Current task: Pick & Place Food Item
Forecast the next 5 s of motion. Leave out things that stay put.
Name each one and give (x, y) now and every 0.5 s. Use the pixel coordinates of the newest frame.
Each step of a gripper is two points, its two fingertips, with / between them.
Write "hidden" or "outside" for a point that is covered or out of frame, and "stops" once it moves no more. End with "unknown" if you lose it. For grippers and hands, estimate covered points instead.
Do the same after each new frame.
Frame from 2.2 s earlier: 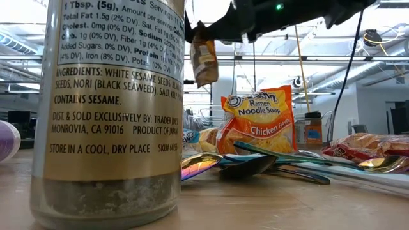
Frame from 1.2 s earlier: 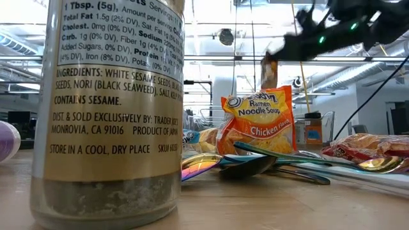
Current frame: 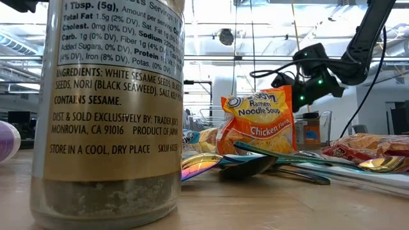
purple-label spice bottle: (4, 141) (4, 141) (4, 141) (4, 141) hidden hidden hidden hidden hidden (184, 14) (197, 22)
robot's left gripper: outside outside outside outside outside (45, 84)/outside (10, 153)/outside (3, 165)/outside (131, 20)/(120, 9) (193, 26)/(192, 19) (214, 45)/(214, 40)
robot's right gripper: (268, 111)/(268, 111) (267, 112)/(269, 110) (267, 106)/(272, 103) (266, 100)/(271, 98) (256, 69)/(258, 69) (256, 64)/(257, 64) (255, 62)/(257, 62) (255, 61)/(257, 62) (255, 61)/(257, 62) (255, 56)/(257, 59) (248, 34)/(250, 42)

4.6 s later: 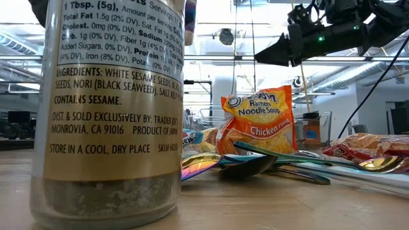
purple-label spice bottle: (184, 14) (200, 24) (206, 31) (206, 34) (206, 35) (206, 36) (229, 25) (251, 41) hidden hidden hidden
robot's left gripper: (196, 26)/(195, 19) (216, 43)/(216, 38) (217, 44)/(218, 39) (217, 47)/(218, 42) (217, 48)/(218, 43) (217, 48)/(218, 43) (205, 30)/(206, 13) (201, 28)/(200, 9) stops
robot's right gripper: (255, 55)/(257, 58) (245, 22)/(247, 31) (227, 4)/(227, 15) (216, 3)/(215, 17) (208, 15)/(207, 27) (207, 16)/(207, 24) (231, 4)/(230, 13) (251, 26)/(255, 30) (259, 79)/(264, 81) (252, 100)/(256, 102) (252, 107)/(256, 110)

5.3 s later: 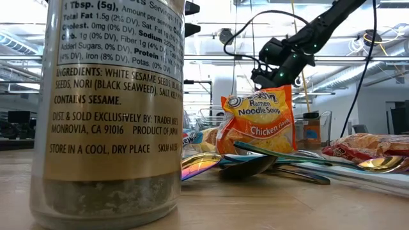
gold-label glass seasoning jar: (111, 107) (111, 107) (111, 107) (111, 107) (111, 107) (111, 107) (115, 107) (126, 107) (156, 63) (187, 19) (209, 7)
iridescent metal spoon: (214, 167) (214, 167) (214, 167) (214, 167) (216, 167) (220, 170) (221, 170) (226, 171) stops
robot's left gripper: (201, 28)/(200, 10) (201, 29)/(200, 9) (197, 43)/(188, 18) (130, 91)/(86, 55) (125, 134)/(51, 116) (140, 96)/(32, 48) (151, 95)/(27, 39) (184, 57)/outside (183, 65)/(97, 23) outside outside
robot's right gripper: (254, 114)/(258, 116) (255, 110)/(261, 113) (262, 38)/(264, 49) (272, 9)/(266, 23) outside/(264, 16) outside/(264, 1) outside outside outside outside outside/(245, 16)

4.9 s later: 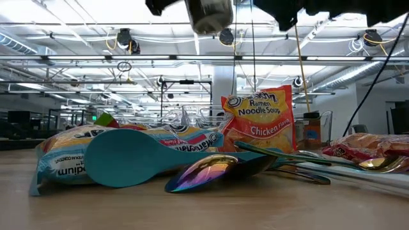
gold-label glass seasoning jar: (208, 6) (213, 10) (224, 11) (240, 8) (249, 8) (258, 6) (242, 8) (236, 10) (232, 16) (235, 20) (239, 23)
robot's left gripper: outside outside outside outside outside outside (248, 3)/outside outside (245, 15)/outside (248, 24)/(254, 2) (248, 23)/(254, 2)
robot's right gripper: outside/(251, 4) (215, 12)/(213, 31) (200, 17)/(201, 32) outside/(235, 16) outside/(237, 12) outside/(237, 15) (216, 10)/(218, 25) (222, 12)/(223, 31) outside/(248, 7) outside/(233, 10) outside/(228, 11)

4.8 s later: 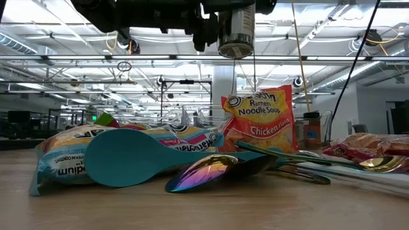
robot's left gripper: (249, 23)/(254, 1) (246, 22)/outside (233, 12)/outside (233, 15)/outside (233, 14)/outside (233, 14)/outside (233, 14)/outside (233, 14)/outside (233, 12)/outside (234, 9)/outside (233, 16)/outside
robot's right gripper: outside/(228, 14) outside/(235, 10) outside/(257, 9) (255, 49)/(264, 53) (266, 86)/(276, 89) (260, 106)/(270, 107) (257, 114)/(268, 114) (261, 74)/(274, 79) (291, 2)/(274, 35) (312, 26)/(289, 53) (357, 109)/(340, 117)

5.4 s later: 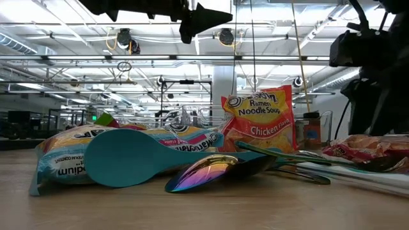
red ramen packet: (374, 151) (367, 120) (359, 90) (278, 38) (254, 25) (246, 22) (239, 22) (213, 29) (172, 78) (137, 113) (126, 123)
robot's left gripper: (233, 16)/outside (233, 16)/outside (234, 9)/outside (230, 13)/outside (228, 14)/outside (228, 12)/(234, 0) (231, 7)/(231, 6) (203, 8)/(203, 8) (163, 67)/(163, 67) (130, 104)/(130, 104) (122, 115)/(122, 115)
robot's right gripper: (372, 132)/(354, 133) (365, 129)/(361, 129) (336, 71)/(335, 71) (283, 13)/(283, 13) (255, 12)/(255, 12) (254, 13)/(254, 13) (258, 12)/(259, 13) outside outside stops

